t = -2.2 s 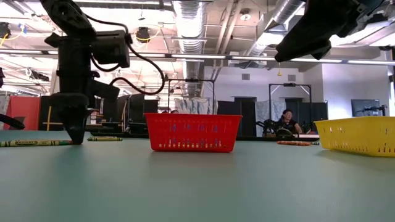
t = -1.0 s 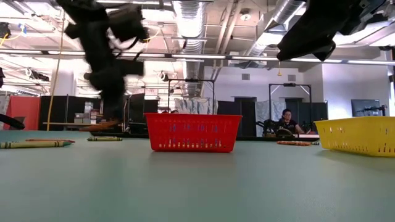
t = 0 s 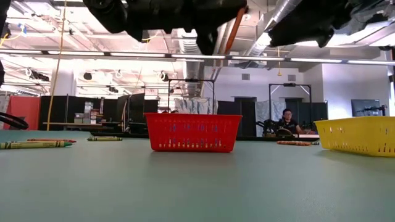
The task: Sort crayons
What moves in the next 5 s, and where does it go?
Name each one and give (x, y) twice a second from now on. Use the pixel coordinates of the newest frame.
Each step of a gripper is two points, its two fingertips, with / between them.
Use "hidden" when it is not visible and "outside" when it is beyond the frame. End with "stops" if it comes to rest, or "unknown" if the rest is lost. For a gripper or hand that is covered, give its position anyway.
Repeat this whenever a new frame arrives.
orange crayon: (235, 31) (237, 30) (238, 30) (238, 32) (238, 34) (237, 34) (263, 53) (325, 82) (366, 83) (375, 88) (381, 89)
robot's left gripper: (247, 3)/(247, 1) (248, 2)/outside outside (248, 7)/(248, 5) (248, 9)/(248, 7) (248, 9)/(248, 7) (232, 57)/(232, 49) (212, 79)/(213, 74) (211, 82)/(213, 78) (215, 76)/(217, 72) (208, 72)/(210, 69)
robot's right gripper: (270, 38)/(270, 43) (255, 21)/(254, 29) (236, 25)/(235, 32) (234, 27)/(233, 34) (232, 21)/(232, 28) (232, 25)/(232, 25) (253, 51)/(253, 51) (316, 84)/(316, 85) (355, 86)/(355, 86) (365, 92)/(365, 92) (370, 91)/(370, 92)

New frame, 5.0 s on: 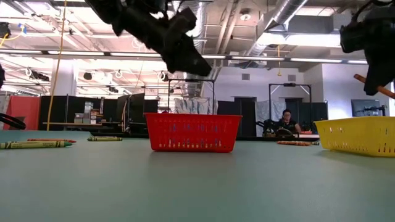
orange crayon: (381, 89) (379, 97) (376, 103) hidden hidden hidden hidden hidden hidden hidden hidden
robot's left gripper: (208, 72)/(210, 69) (192, 58)/(193, 53) (192, 58)/(193, 53) (192, 57)/(193, 52) (213, 76)/(216, 71) (227, 81)/(230, 77) (187, 87)/(190, 86) (150, 100)/(153, 101) (128, 126)/(132, 126) (117, 134)/(121, 135) (114, 136)/(118, 137)
robot's right gripper: (370, 91)/(370, 92) (368, 100)/(369, 100) (366, 106)/(367, 107) (359, 112)/(364, 115) (318, 80)/(321, 84) (301, 88)/(303, 91) (269, 103)/(272, 105) (257, 105)/(259, 107) (255, 108)/(258, 110) stops

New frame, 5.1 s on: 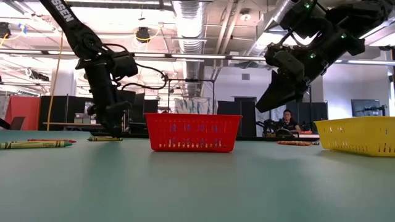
orange crayon: (104, 138) (105, 138) (107, 139) (113, 139) (114, 139) (114, 139) (110, 139) (105, 140) (115, 128) (169, 68) (209, 16)
green crayon: (105, 139) (105, 139) (106, 139) (109, 139) (110, 139) (111, 139) (112, 140) (112, 141) (115, 141) stops
robot's left gripper: (116, 136)/(119, 137) (111, 142)/(115, 143) (108, 147)/(110, 147) (122, 138)/(125, 139) (125, 137)/(125, 137) (125, 137)/(125, 137) (108, 144)/(108, 144) (101, 145)/(103, 146) (114, 139)/(114, 140) (181, 54)/(181, 54) (217, 3)/(217, 3)
robot's right gripper: (257, 108)/(259, 111) (258, 109)/(261, 112) (259, 109)/(261, 112) (261, 108)/(262, 111) (261, 108)/(262, 111) (261, 108)/(262, 111) (260, 108)/(262, 111) (260, 108)/(262, 111) (262, 106)/(263, 110) (251, 81)/(252, 86) (224, 24)/(223, 32)

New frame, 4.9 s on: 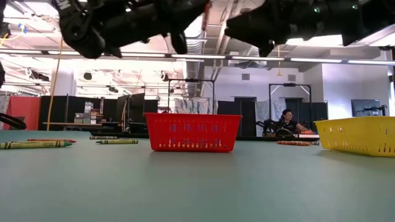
orange crayon: (206, 15) (223, 18) (230, 45) (315, 82) hidden hidden hidden hidden hidden hidden hidden
robot's left gripper: (211, 1)/(211, 1) (227, 4)/(227, 4) (228, 40)/(228, 37) (205, 82)/(206, 76) (199, 83)/(200, 78) (186, 88)/(187, 83) (183, 84)/(183, 80) (184, 83)/(184, 79) (188, 78)/(188, 73) stops
robot's right gripper: (227, 25)/(226, 33) (219, 25)/(219, 34) (220, 44)/(220, 45) (313, 88)/(313, 88) (372, 117)/(374, 118) (364, 93)/(369, 99) outside outside outside outside outside

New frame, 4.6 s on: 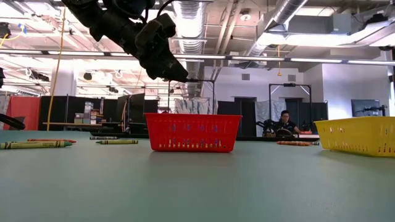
orange crayon: hidden hidden (388, 65) (374, 59) (367, 91) hidden hidden hidden hidden hidden hidden
green crayon: (35, 145) (35, 145) (35, 145) (35, 145) (35, 145) (35, 145) (35, 145) (35, 145) (35, 145) (36, 145) (74, 127)
robot's left gripper: (187, 79)/(187, 75) (187, 78)/(188, 73) (171, 91)/(169, 87) (165, 94)/(159, 91) (171, 85)/(167, 82) (174, 91)/(173, 87) (159, 98)/(161, 93) (83, 117)/(86, 114) (56, 142)/(56, 145) (48, 152)/(46, 155) (92, 130)/(92, 130)
robot's right gripper: outside outside outside outside outside (392, 123)/(392, 123) (385, 115)/(385, 116) (357, 91)/(354, 93) (361, 93)/(357, 94) (374, 95)/(369, 97) (369, 89)/(364, 93)

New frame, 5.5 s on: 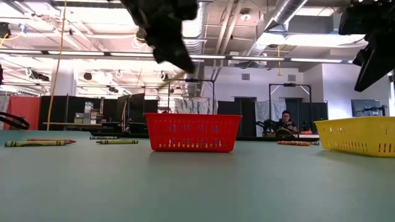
green crayon: (169, 81) (198, 95) (204, 131) stops
blue-gray crayon: (304, 143) (304, 143) (304, 143) (304, 143) (304, 143) (304, 143) (289, 132) (245, 100) (215, 102) (194, 111) hidden
robot's left gripper: (194, 71)/(194, 71) (214, 89)/(214, 89) (212, 91)/(212, 89) (187, 85)/(187, 86) (160, 56)/(160, 52) (152, 53)/(152, 49) (145, 65)/(145, 61) (146, 38)/(143, 36) (144, 62)/(143, 59) (141, 71)/(139, 68) (141, 72)/(139, 69)
robot's right gripper: (364, 84)/(359, 89) (364, 82)/(358, 87) (364, 82)/(358, 87) (309, 88)/(309, 90) (301, 124)/(304, 124) (298, 142)/(300, 140) (294, 148)/(295, 148) (246, 100)/(246, 100) (190, 94)/(190, 94) (188, 110)/(188, 110) (194, 114)/(194, 113)

